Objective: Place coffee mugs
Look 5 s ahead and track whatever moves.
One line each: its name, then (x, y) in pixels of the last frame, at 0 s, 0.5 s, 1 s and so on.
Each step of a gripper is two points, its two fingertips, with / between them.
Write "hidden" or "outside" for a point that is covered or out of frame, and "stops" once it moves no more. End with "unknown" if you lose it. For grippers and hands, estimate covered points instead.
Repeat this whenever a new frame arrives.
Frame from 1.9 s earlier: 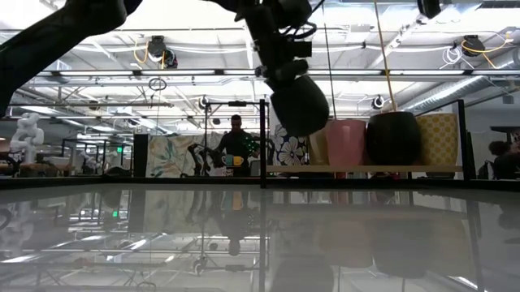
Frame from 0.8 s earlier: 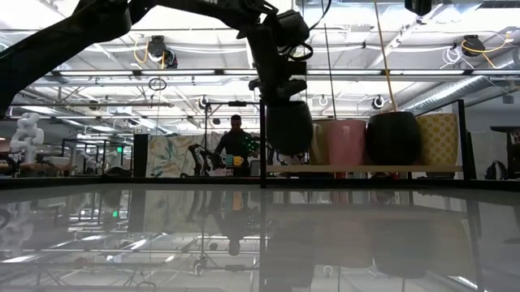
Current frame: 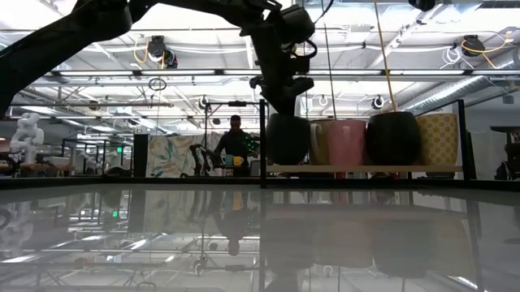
robot's left gripper: (285, 116)/(292, 118) (292, 82)/(301, 82) (272, 34)/(280, 33) (264, 27)/(273, 25) (253, 31)/(261, 30) (217, 82)/(220, 84) (245, 113)/(248, 112) (244, 140)/(247, 139) (254, 149)/(257, 147) (266, 145)/(269, 143) (268, 142)/(270, 139)
robot's right gripper: outside outside outside outside outside (266, 14)/(266, 14) (278, 66)/(278, 66) (287, 101)/(287, 101) (287, 109)/(287, 109) (284, 116)/(284, 116) (284, 125)/(284, 125)

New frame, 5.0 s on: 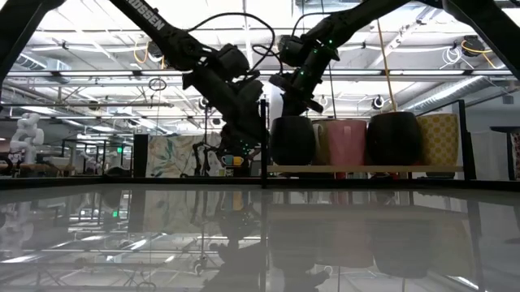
robot's left gripper: (268, 142)/(270, 139) (233, 139)/(236, 137) (232, 135)/(235, 133) (232, 135)/(235, 133) (223, 92)/(225, 90) (208, 30)/(210, 26) (186, 5)/(185, 0) outside (179, 25)/(179, 25) (170, 58)/(170, 58) (142, 79)/(142, 79)
robot's right gripper: (284, 125)/(284, 125) (286, 130)/(286, 130) (288, 131)/(288, 131) (282, 112)/(282, 112) (283, 53)/(283, 53) outside outside (321, 14)/(321, 14) (327, 38)/(327, 38) (341, 55)/(341, 55) (353, 42)/(353, 42)

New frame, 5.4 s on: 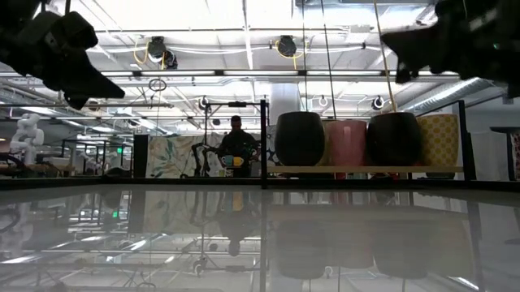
robot's left gripper: (126, 96)/(126, 96) (120, 99)/(120, 99) (113, 99)/(113, 99) (114, 99)/(114, 99) (113, 99)/(113, 99) (113, 92)/(113, 92) (123, 93)/(123, 93) (119, 74)/(119, 74) (122, 79)/(122, 79) (128, 84)/(128, 84) (128, 82)/(128, 82)
robot's right gripper: (381, 42)/(381, 42) (387, 55)/(387, 55) (400, 64)/(400, 64) (404, 67)/(404, 67) (416, 61)/(416, 61) (417, 61)/(417, 61) (417, 68)/(417, 68) stops

